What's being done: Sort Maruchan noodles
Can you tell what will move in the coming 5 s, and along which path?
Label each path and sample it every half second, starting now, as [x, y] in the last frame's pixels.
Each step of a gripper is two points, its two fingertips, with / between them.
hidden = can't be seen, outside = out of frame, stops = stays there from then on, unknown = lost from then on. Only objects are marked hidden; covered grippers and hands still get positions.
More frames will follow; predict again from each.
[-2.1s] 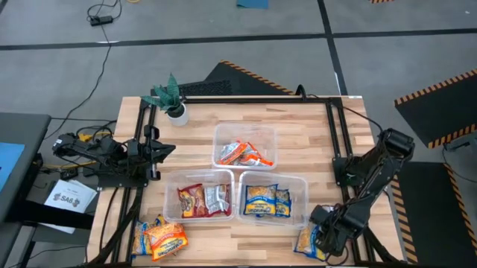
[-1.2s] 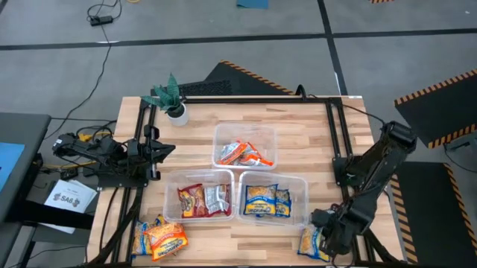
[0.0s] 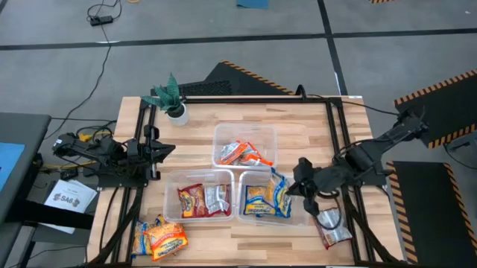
robot's left gripper: [175, 147]/[175, 147] [175, 147]/[175, 147] [175, 147]/[175, 147] [177, 149]/[177, 149] [176, 148]/[176, 148] [174, 153]/[174, 154] [178, 183]/[170, 194] [167, 210]/[167, 221] [152, 230]/[154, 240] [157, 232]/[158, 243] [157, 228]/[157, 238]
robot's right gripper: [287, 195]/[286, 194] [275, 196]/[275, 194] [266, 190]/[267, 179] [273, 167]/[278, 154] [273, 157]/[275, 144] [269, 152]/[271, 139] [269, 163]/[269, 151] [270, 168]/[270, 156] stops

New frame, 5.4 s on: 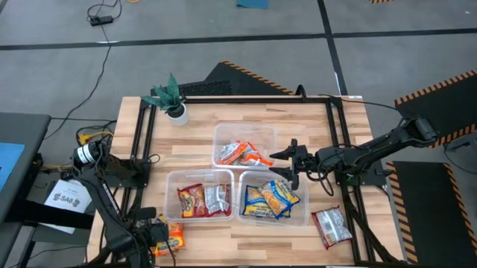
orange Maruchan noodle packet: [165, 238] [178, 241] [199, 223] [233, 177] [244, 151] [238, 141] [234, 146] [231, 150] stops
robot's left gripper: [155, 234]/[155, 235] [159, 251]/[159, 251] [194, 201]/[194, 201] [230, 160]/[230, 160] [239, 143]/[239, 143] [231, 134]/[231, 134] [232, 129]/[233, 135] [232, 127]/[233, 138] [231, 128]/[232, 139] [227, 129]/[228, 140] [210, 172]/[205, 184]

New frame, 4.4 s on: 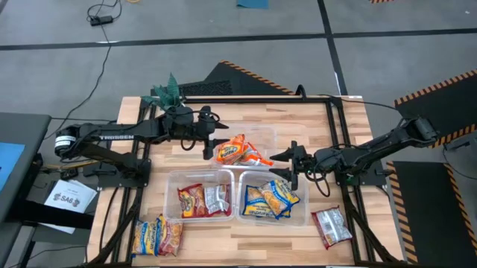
robot's left gripper: [229, 128]/[230, 139] [214, 161]/[210, 173] [185, 216]/[177, 227] [153, 221]/[155, 230] [151, 222]/[155, 232] [154, 217]/[158, 227] [152, 219]/[156, 229] [153, 226]/[154, 226] [154, 226]/[154, 226] [159, 217]/[159, 217] [153, 223]/[155, 229]

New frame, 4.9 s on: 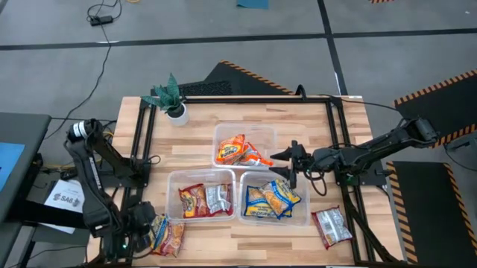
robot's left gripper: [153, 223]/[154, 228] [149, 218]/[156, 232] [155, 215]/[164, 228] [156, 216]/[165, 230] [147, 216]/[158, 228] [148, 218]/[156, 227] [153, 220]/[153, 220] [148, 214]/[148, 214] [152, 209]/[152, 209] [152, 203]/[152, 203] [171, 208]/[171, 208]

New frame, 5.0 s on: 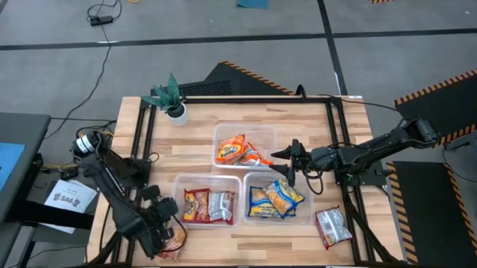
blue Maruchan noodle packet: [160, 227] [160, 223] [160, 220] [160, 222] [158, 221] [156, 218] [154, 214] [155, 216] [157, 217] [159, 216] [161, 215]
robot's left gripper: [171, 208]/[171, 208] [167, 202]/[167, 202] [168, 201]/[168, 201] [176, 209]/[176, 209] [178, 211]/[178, 211] [173, 207]/[173, 207] [158, 205]/[158, 205] [166, 211]/[166, 211] [179, 210]/[179, 210] [159, 214]/[159, 214] [153, 205]/[156, 211]

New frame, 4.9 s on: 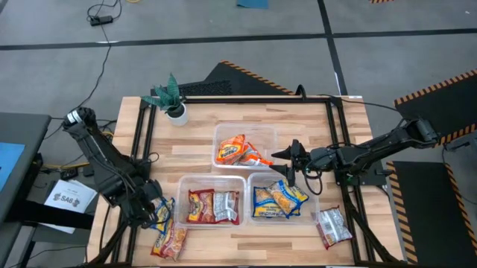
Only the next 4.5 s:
blue Maruchan noodle packet: [161, 215] [160, 216] [158, 217] [158, 216] [157, 214] [156, 207] [158, 186] [192, 172] [236, 194] [264, 191]
robot's left gripper: [153, 206]/[154, 211] [152, 200]/[159, 214] [159, 205]/[168, 220] [158, 205]/[166, 220] [158, 206]/[159, 208] [157, 205]/[157, 205] [158, 186]/[158, 186] [191, 176]/[191, 176] [232, 195]/[232, 195] [261, 189]/[261, 190]

